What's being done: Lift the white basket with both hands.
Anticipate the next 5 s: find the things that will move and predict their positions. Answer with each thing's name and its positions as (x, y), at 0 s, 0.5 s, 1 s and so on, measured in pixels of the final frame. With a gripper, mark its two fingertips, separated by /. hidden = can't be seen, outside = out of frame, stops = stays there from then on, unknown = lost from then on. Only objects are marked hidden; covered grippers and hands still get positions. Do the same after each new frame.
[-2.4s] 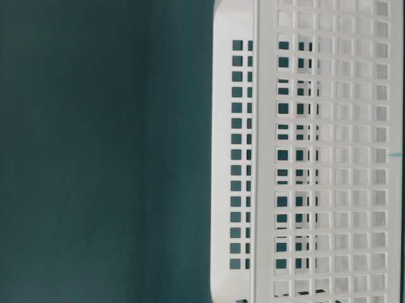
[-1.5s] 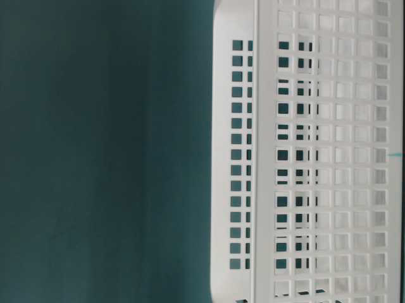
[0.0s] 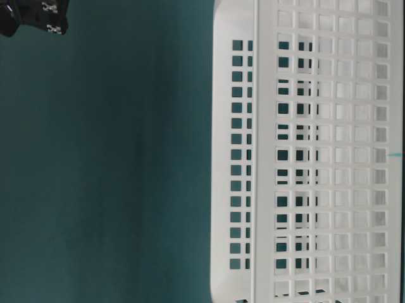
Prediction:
white plastic basket: (308, 153) (308, 153) (308, 153) (308, 153) (308, 153) (308, 153) (308, 153) (308, 155) (307, 155) (273, 153) (147, 149)
left gripper: outside outside outside (230, 294)/(230, 298) (282, 284)/(282, 286) (290, 287)/(290, 290) (298, 291)/(298, 293) (299, 302)/(296, 302) (299, 302)/(296, 302) (257, 300)/(254, 302) (104, 295)/(100, 302)
right gripper: outside (194, 11)/(194, 8) (212, 8)/(212, 5) (249, 14)/(249, 11) (295, 25)/(295, 22) (304, 26)/(304, 22) (313, 25)/(313, 22) (321, 5)/(313, 0) (318, 8)/(312, 0) (278, 7)/(272, 0) (131, 1)/(125, 0)

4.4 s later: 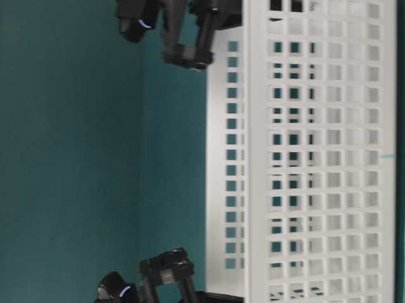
white plastic basket: (302, 153) (172, 150) (62, 149) (8, 151) hidden hidden hidden hidden (43, 148) (103, 146) (188, 148)
left gripper: (294, 301)/(291, 302) (128, 295)/(125, 302) (23, 298)/(20, 302) outside outside outside outside outside (30, 299)/(28, 302) (96, 297)/(93, 302) (179, 300)/(174, 302)
right gripper: (313, 8)/(307, 0) (157, 1)/(150, 0) (47, 0)/(41, 0) outside outside outside outside outside outside (138, 0)/(132, 0) (183, 0)/(175, 0)

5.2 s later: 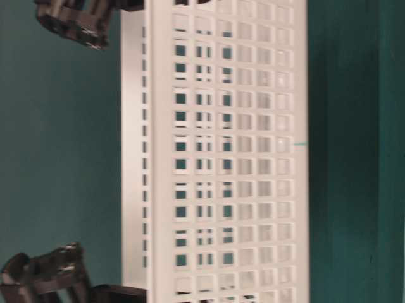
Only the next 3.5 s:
white plastic basket: (216, 149) (253, 152) (285, 153) (297, 153) (306, 153) stops
left gripper: (203, 302)/(197, 302) (247, 302)/(239, 302) (277, 302)/(270, 302) (290, 301)/(283, 302) (299, 301)/(292, 302) (300, 299)/(297, 302) (293, 268)/(293, 272) (287, 263)/(287, 266)
right gripper: (211, 1)/(203, 0) (250, 6)/(242, 0) (282, 5)/(274, 0) (296, 6)/(289, 0) (308, 8)/(300, 0) (313, 13)/(310, 0) (311, 36)/(310, 31) (292, 42)/(292, 38)

